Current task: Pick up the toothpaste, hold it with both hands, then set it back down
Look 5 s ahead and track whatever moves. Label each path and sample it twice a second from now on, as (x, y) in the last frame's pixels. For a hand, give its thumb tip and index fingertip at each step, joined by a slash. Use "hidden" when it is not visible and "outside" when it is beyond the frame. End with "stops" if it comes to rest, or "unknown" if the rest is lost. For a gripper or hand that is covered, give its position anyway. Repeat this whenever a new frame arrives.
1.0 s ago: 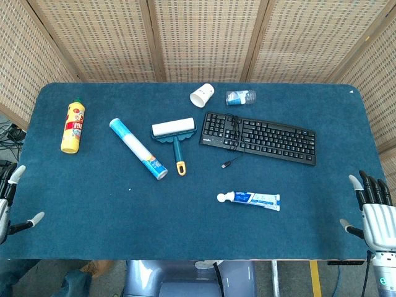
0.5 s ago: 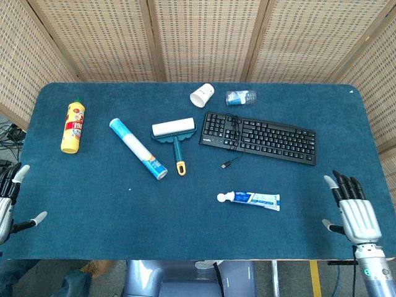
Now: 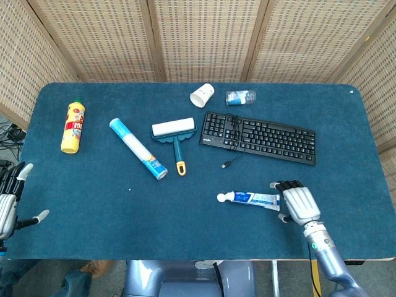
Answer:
blue and white toothpaste tube: (250, 199) (250, 199) (250, 199) (251, 197) (249, 193) (242, 182) (227, 165) (207, 156) (187, 151) (181, 146) (180, 148)
left robot hand: (48, 212)/(32, 165) (49, 211)/(35, 165) (50, 211)/(35, 165) (51, 211)/(36, 165) (58, 210)/(45, 164) (71, 196)/(64, 152) (63, 150)/(81, 121) (79, 126)/(108, 109) (104, 112)/(134, 101) (108, 111)/(140, 100) (111, 118)/(147, 105)
right robot hand: (280, 215)/(271, 185) (265, 209)/(259, 185) (260, 209)/(255, 188) (261, 207)/(259, 187) (259, 205)/(258, 185) (255, 195)/(254, 175) (240, 178)/(240, 157) (220, 169)/(219, 147) (202, 164)/(201, 141) (195, 159)/(194, 136) (194, 161)/(193, 139)

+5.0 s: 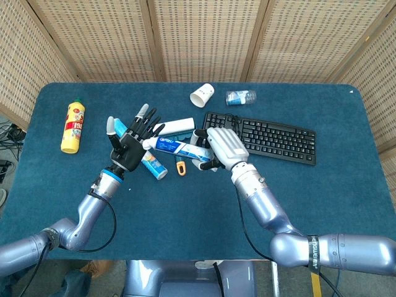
blue and white toothpaste tube: (180, 148) (182, 153) (184, 154) (187, 156) (193, 159) (196, 161) (196, 163) (199, 162) (216, 162) (226, 174) (220, 179)
left robot hand: (111, 118)/(147, 105) (121, 118)/(155, 104) (141, 125)/(167, 109) (159, 127)/(177, 109) (176, 129)/(186, 110) (186, 132)/(191, 111) (188, 131)/(192, 110) (181, 130)/(185, 108) (151, 125)/(152, 100) (120, 141)/(110, 104) (99, 158)/(85, 114)
right robot hand: (194, 161)/(193, 139) (196, 164)/(194, 143) (199, 163)/(196, 143) (201, 164)/(194, 143) (201, 168)/(192, 145) (201, 171)/(191, 146) (200, 173)/(188, 147) (204, 172)/(192, 146) (222, 169)/(212, 146) (232, 180)/(221, 160) (227, 196)/(213, 161)

